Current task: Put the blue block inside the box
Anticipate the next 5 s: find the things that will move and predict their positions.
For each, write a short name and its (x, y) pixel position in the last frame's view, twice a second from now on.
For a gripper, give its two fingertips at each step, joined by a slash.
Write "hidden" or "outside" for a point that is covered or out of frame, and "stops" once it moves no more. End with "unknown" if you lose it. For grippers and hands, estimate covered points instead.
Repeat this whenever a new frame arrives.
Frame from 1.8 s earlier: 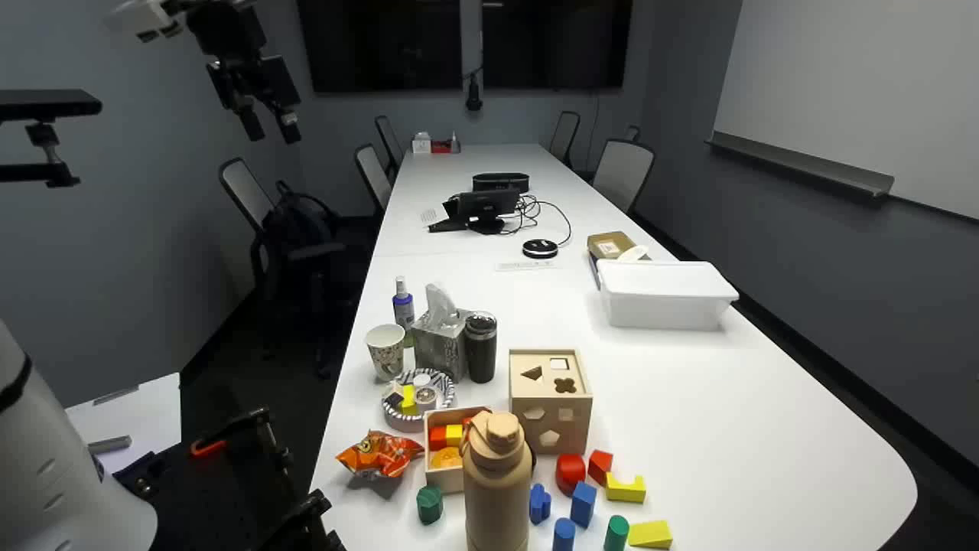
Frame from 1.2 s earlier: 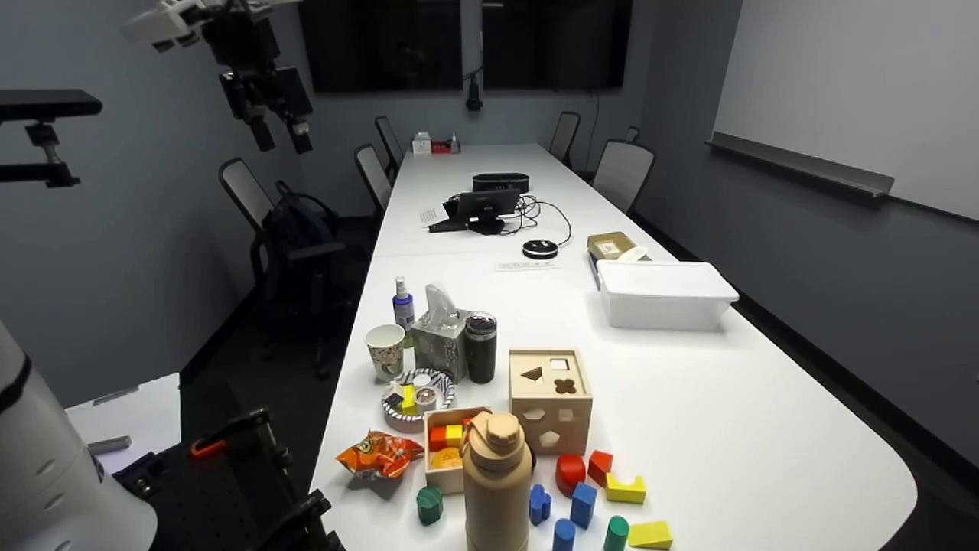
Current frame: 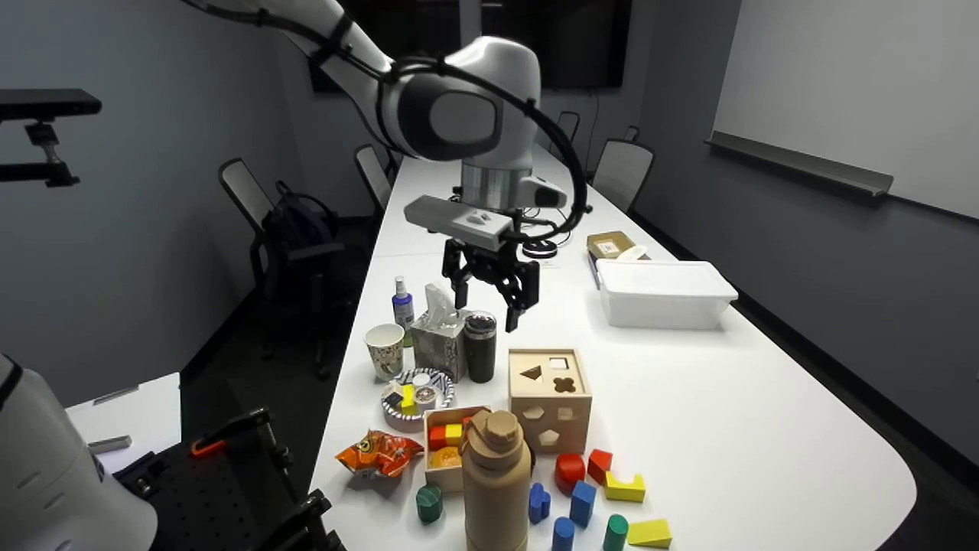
blue rectangular block: (583, 504) (583, 504) (583, 504) (583, 504) (583, 504) (583, 504) (583, 504) (583, 504) (581, 503) (583, 490) (591, 450)
gripper: (511, 328)/(464, 308) (562, 398)/(515, 369) (598, 470)/(548, 429) (602, 482)/(554, 445) (609, 479)/(561, 447) (610, 506)/(562, 471) (609, 511)/(561, 475) (606, 514)/(560, 478) (586, 512)/(567, 496) (586, 508)/(569, 495) (604, 464)/(587, 453)

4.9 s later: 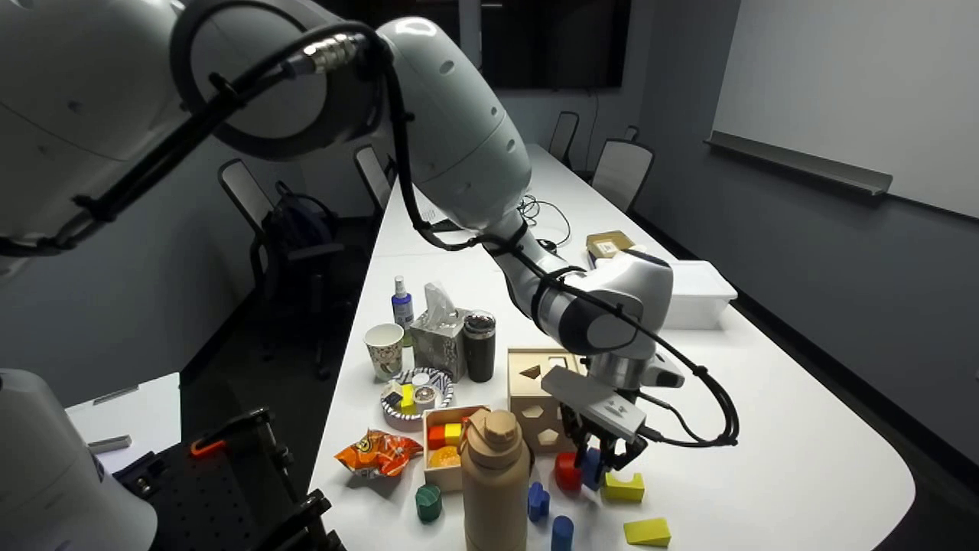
blue rectangular block: (592, 468) (590, 401) (574, 351) (557, 344) (556, 347) (560, 348) (565, 349) (560, 345) (558, 354) stops
gripper: (599, 480)/(581, 468) (607, 407)/(588, 398) (584, 352)/(566, 346) (565, 344)/(547, 340) (574, 353)/(557, 351) (582, 357)/(565, 356) (580, 351)/(563, 349) (572, 346)/(556, 345) (571, 354)/(555, 353) stops

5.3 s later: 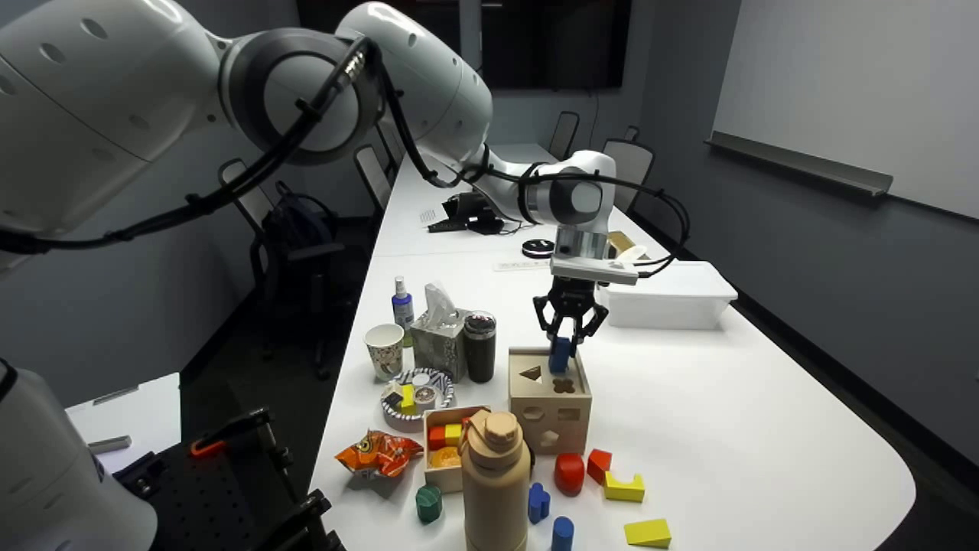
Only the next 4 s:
gripper: (571, 355)/(555, 353) (566, 356)/(549, 354) (569, 353)/(552, 351) (572, 351)/(556, 349) (573, 354)/(557, 353) (577, 356)/(556, 355) (589, 351)/(545, 348) (599, 337)/(552, 333) (604, 290)/(553, 283)

